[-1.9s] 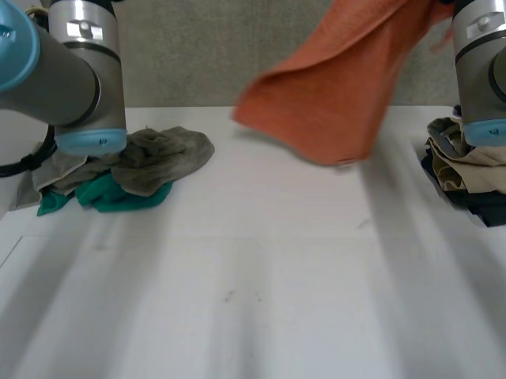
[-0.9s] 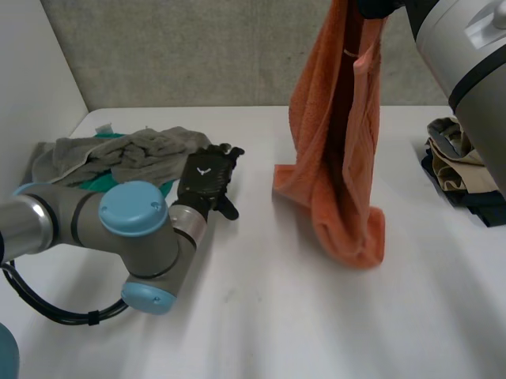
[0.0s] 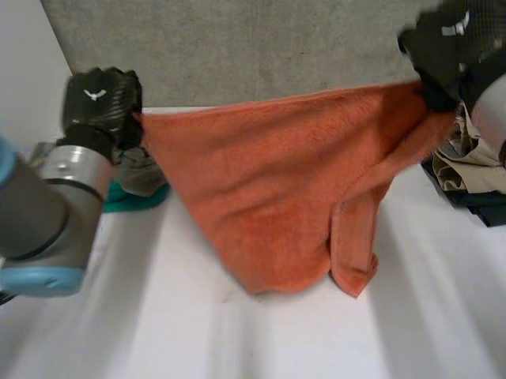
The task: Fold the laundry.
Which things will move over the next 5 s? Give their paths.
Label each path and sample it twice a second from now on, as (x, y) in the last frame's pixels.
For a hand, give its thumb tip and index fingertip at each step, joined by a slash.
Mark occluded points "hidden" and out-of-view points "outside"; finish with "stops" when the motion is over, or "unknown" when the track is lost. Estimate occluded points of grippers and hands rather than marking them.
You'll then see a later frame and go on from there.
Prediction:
orange towel: (296, 178) (277, 156) (251, 152) (219, 159) (195, 167) (213, 176) (261, 178) (281, 63) (269, 133) (270, 225) (286, 245)
left robot hand: (138, 130)/(138, 112) (161, 67)/(166, 46) (144, 107)/(151, 83) (134, 85)/(140, 57) (126, 67)/(131, 35) (125, 82)/(131, 49) (123, 142)/(134, 114) outside (167, 175)/(174, 156) (149, 281)/(160, 262) (145, 257)/(165, 227)
right robot hand: (431, 103)/(419, 79) (411, 88)/(401, 67) (410, 112)/(387, 58) (351, 184)/(338, 127) (304, 238)/(300, 187) (332, 204)/(331, 183) (441, 108)/(434, 85) outside (385, 172)/(372, 147) (424, 283)/(400, 258) (422, 263)/(405, 234)

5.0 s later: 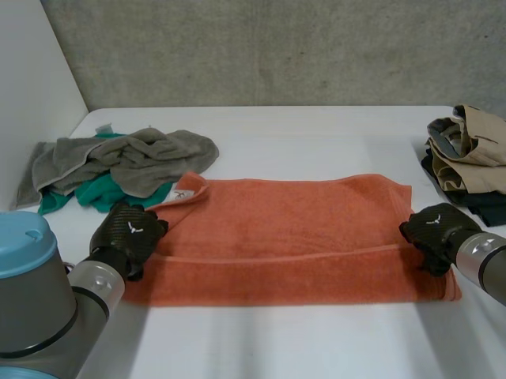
orange towel: (286, 245) (285, 245) (285, 245) (285, 238) (277, 193) (255, 102) (262, 136) (289, 253) (277, 136) (265, 20) (273, 168)
left robot hand: (145, 257)/(165, 227) (130, 261)/(157, 211) (138, 270)/(163, 238) (115, 252)/(135, 229) (77, 197)/(89, 172) (71, 106)/(73, 81) (73, 147)/(78, 121) (81, 276)/(96, 249) (58, 142)/(66, 124) (34, 8)/(36, 0) (72, 200)/(79, 182)
right robot hand: (422, 263)/(405, 234) (422, 263)/(405, 234) (422, 263)/(405, 233) (443, 254)/(422, 223) (464, 205)/(439, 174) (442, 111)/(426, 81) (449, 145)/(430, 116) (474, 267)/(445, 238) (484, 137)/(467, 119) (493, 8)/(489, 0) (491, 188)/(471, 166)

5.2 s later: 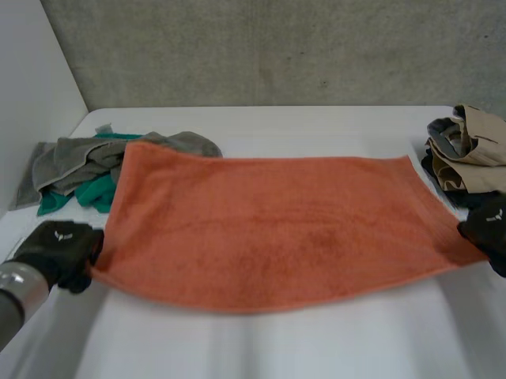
orange towel: (277, 227) (274, 217) (271, 206) (269, 195) (278, 197) (287, 199) (271, 194) (248, 196) (227, 202) (237, 204) (323, 224)
left robot hand: (87, 276)/(96, 255) (104, 240)/(114, 203) (120, 203)/(131, 150) (137, 166)/(148, 98) (138, 180)/(148, 109) (140, 195)/(149, 120) (114, 184)/(121, 108) (135, 190)/(143, 115) (168, 204)/(183, 130) (170, 207)/(185, 133) (168, 201)/(183, 125)
right robot hand: (490, 261)/(463, 233) (468, 225)/(446, 185) (445, 190)/(430, 137) (423, 155)/(413, 88) (446, 174)/(436, 126) (468, 194)/(459, 163) (361, 163)/(341, 138) (316, 190)/(296, 152) (315, 239)/(301, 186) (315, 234)/(308, 206) (419, 227)/(415, 208)

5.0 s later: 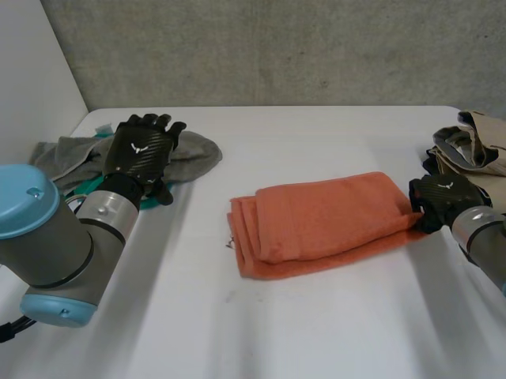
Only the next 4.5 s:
orange towel: (323, 224) (277, 230) (278, 230) (278, 230) (278, 230) (275, 217) (332, 180) (383, 163) (435, 146) (486, 130)
left robot hand: (168, 201)/(183, 125) (177, 186)/(191, 105) (243, 250)/(257, 182) (236, 212)/(267, 134) (236, 198)/(277, 114) (235, 200)/(276, 115) (232, 195)/(273, 109) stops
right robot hand: (419, 227)/(415, 208) (263, 263)/(225, 197) (312, 249)/(300, 192) (320, 235)/(296, 165) (305, 275)/(276, 215) (299, 245)/(277, 207) (350, 184)/(335, 154) outside outside outside

